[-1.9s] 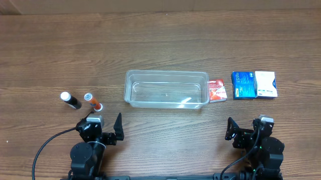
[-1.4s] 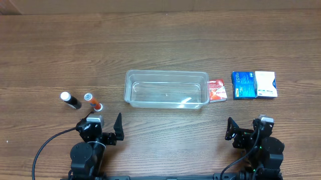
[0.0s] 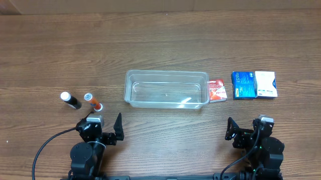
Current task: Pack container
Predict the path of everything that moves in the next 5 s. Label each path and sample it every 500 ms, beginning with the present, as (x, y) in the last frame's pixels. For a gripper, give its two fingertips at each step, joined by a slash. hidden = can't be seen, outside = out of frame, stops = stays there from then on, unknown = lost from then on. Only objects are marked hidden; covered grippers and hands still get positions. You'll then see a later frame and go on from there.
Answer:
white box: (266, 84) (266, 84) (266, 84) (266, 84) (266, 84) (266, 85) (269, 86) (260, 81) (200, 72) (193, 91) (193, 91)
robot's right gripper: (228, 122)/(252, 123) (227, 124)/(251, 125) (225, 112)/(250, 109) (238, 91)/(265, 94) (271, 67)/(297, 75) (252, 83)/(275, 83) (256, 85)/(279, 86) (260, 65)/(277, 71) (191, 74)/(208, 72) (184, 90)/(205, 89) (191, 61)/(219, 60)

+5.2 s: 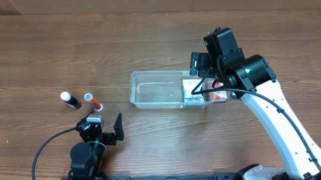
blue box: (243, 85) (243, 85) (243, 85) (243, 85) (239, 86) (236, 86) (236, 86) (236, 86) (236, 86) (240, 87) (246, 89)
robot's right gripper: (194, 66)/(223, 65) (193, 73)/(221, 72) (242, 71)/(267, 79) (247, 71)/(270, 80) (230, 81)/(251, 88) (231, 77)/(253, 83) (231, 77)/(253, 83) (231, 78)/(253, 84) (228, 81)/(251, 84) (230, 90)/(252, 96) (233, 92)/(255, 101)

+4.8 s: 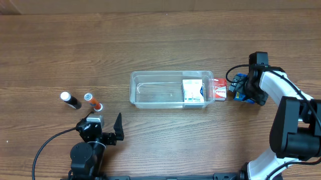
clear plastic container: (172, 89) (172, 89) (172, 89) (172, 90) (172, 90) (169, 90) (164, 90) (159, 91) stops
white box: (193, 91) (193, 91) (193, 91) (193, 91) (193, 91) (191, 91) (187, 91) (183, 91) stops
blue box: (246, 89) (245, 89) (238, 86) (202, 72) (183, 84) (170, 91) (165, 92) (160, 93) stops
red box: (219, 89) (219, 89) (219, 89) hidden hidden (218, 89) (217, 89) (217, 89) (224, 92) (193, 79) (158, 86)
robot's right gripper: (233, 92)/(255, 101) (230, 93)/(252, 99) (237, 92)/(252, 99) (177, 81)/(195, 78) (162, 94)/(181, 92) (182, 67)/(207, 68) (208, 86)/(229, 91) (208, 88)/(231, 89) (213, 96)/(230, 98) (195, 80)/(215, 78) (133, 100)/(149, 93)

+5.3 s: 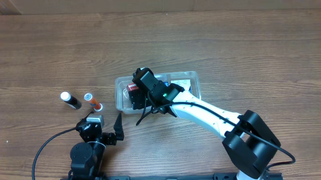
clear plastic container: (158, 93) (176, 89) (190, 85) stops
white box: (182, 91) (200, 87) (213, 85) stops
blue box: (160, 93) (179, 91) (193, 87) stops
red box: (137, 93) (151, 95) (164, 90) stops
robot's left gripper: (93, 114)/(119, 115) (93, 114)/(119, 115) (93, 114)/(119, 115) (93, 114)/(119, 115) (93, 114)/(119, 115) (93, 114)/(119, 115) (76, 104)/(106, 101) (61, 91)/(91, 81) (54, 103)/(72, 91) (66, 102)/(70, 99) (135, 56)/(142, 57)
robot's right gripper: (131, 103)/(146, 96) (152, 93)/(169, 90) (166, 82)/(184, 78) (258, 57)/(284, 72) (258, 59)/(282, 74) stops

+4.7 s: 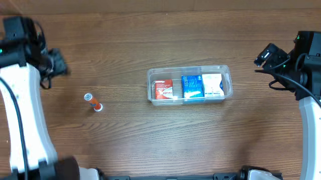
orange tube: (93, 102) (93, 102) (93, 102) (93, 102) hidden (93, 102) (93, 102) (93, 102) (96, 89) (133, 87) (155, 87)
robot's left gripper: (55, 75)/(61, 72) (166, 66)/(172, 67) (176, 76)/(181, 78) (173, 74)/(184, 79) (142, 52)/(156, 56) (69, 85)/(89, 79) (83, 105)/(100, 100) (87, 103)/(98, 100) (87, 100)/(93, 98) (123, 89)/(129, 90) (149, 89)/(156, 91)

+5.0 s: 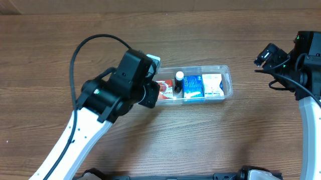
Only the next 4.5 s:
orange tube: (155, 87) hidden hidden (179, 91) stops
robot's left gripper: (149, 89)/(156, 91) (171, 89)/(176, 92) (170, 86)/(182, 93) (82, 71)/(103, 70) (32, 93)/(67, 79) (32, 94)/(67, 79) (32, 94)/(67, 79) (31, 95)/(68, 81) (45, 91)/(84, 82) (58, 94)/(91, 85)

